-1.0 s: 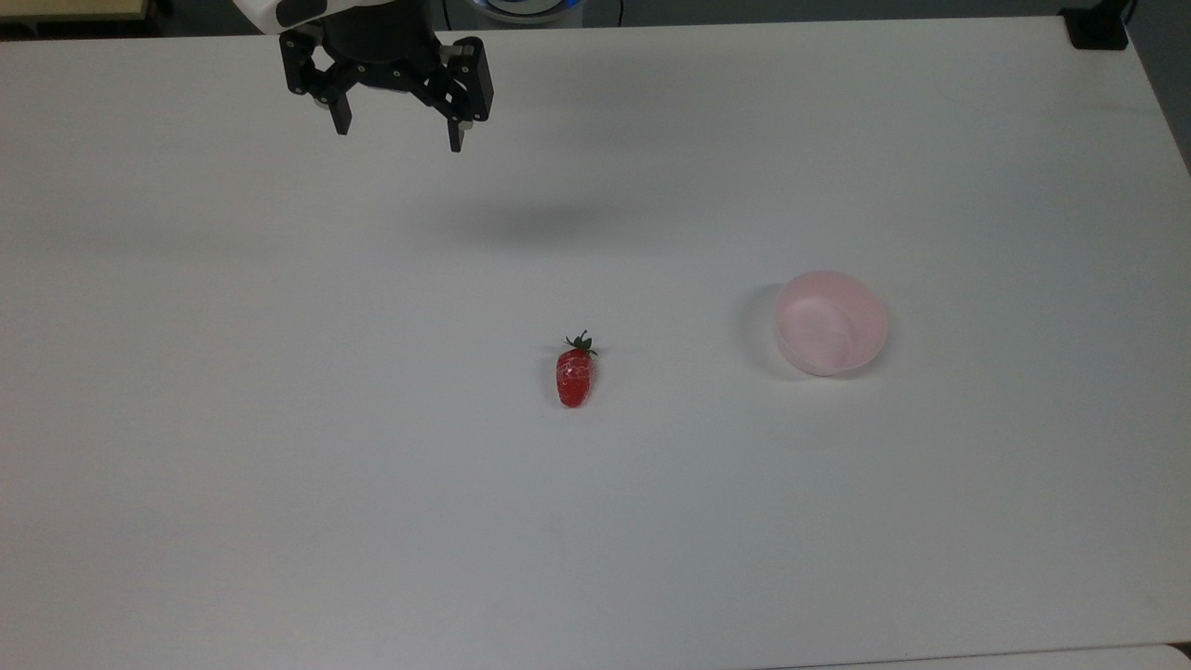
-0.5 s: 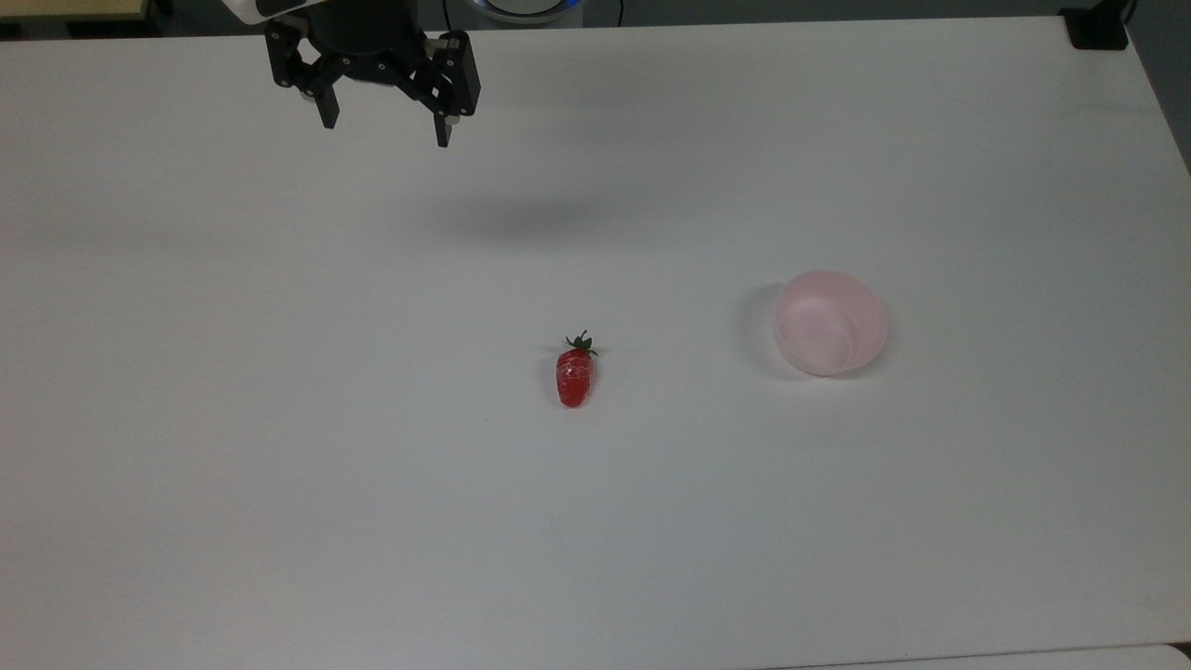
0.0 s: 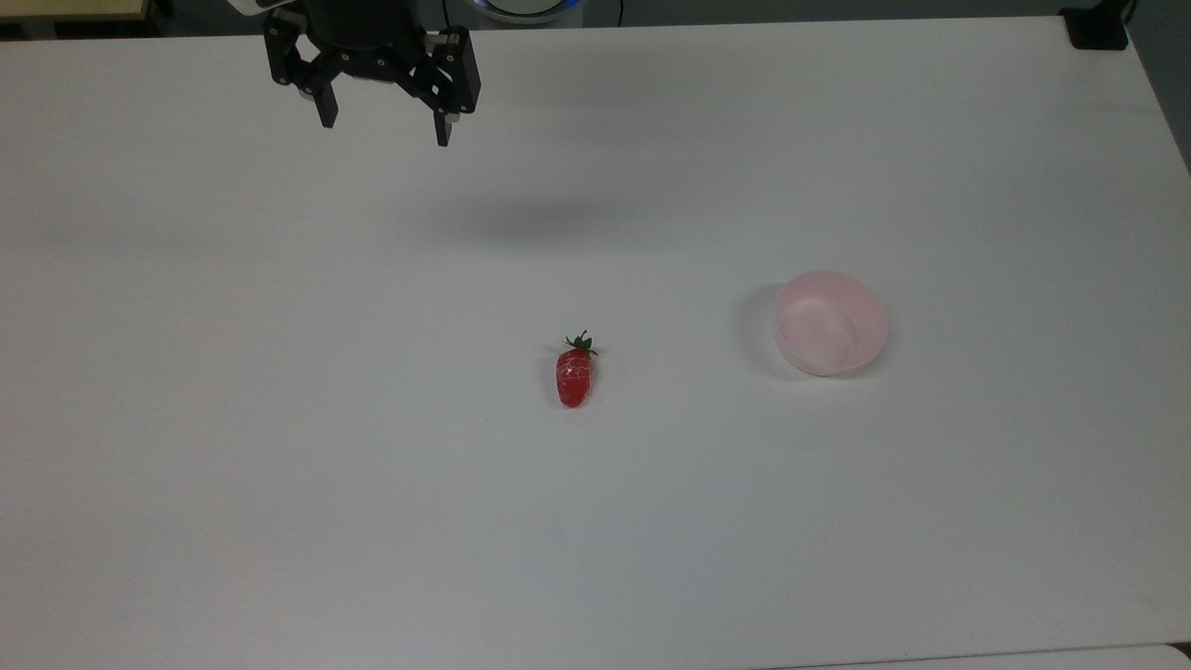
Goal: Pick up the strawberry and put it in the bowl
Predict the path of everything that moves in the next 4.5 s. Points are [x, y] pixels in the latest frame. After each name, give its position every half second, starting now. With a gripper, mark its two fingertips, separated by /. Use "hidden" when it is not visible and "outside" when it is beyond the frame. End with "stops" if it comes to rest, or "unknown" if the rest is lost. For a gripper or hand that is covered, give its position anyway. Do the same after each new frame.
red strawberry: [575, 372] [575, 372] [575, 372] [579, 374] [587, 378] [592, 377] [627, 349] [801, 290] [855, 302] [839, 333]
gripper: [335, 120]/[438, 138] [428, 255]/[524, 267] [558, 342]/[639, 363] [558, 367]/[631, 384] [573, 377]/[612, 382] [573, 379]/[609, 382] [591, 350]/[632, 352] [791, 286]/[832, 282] [837, 309]/[876, 307] [793, 305]/[883, 307]

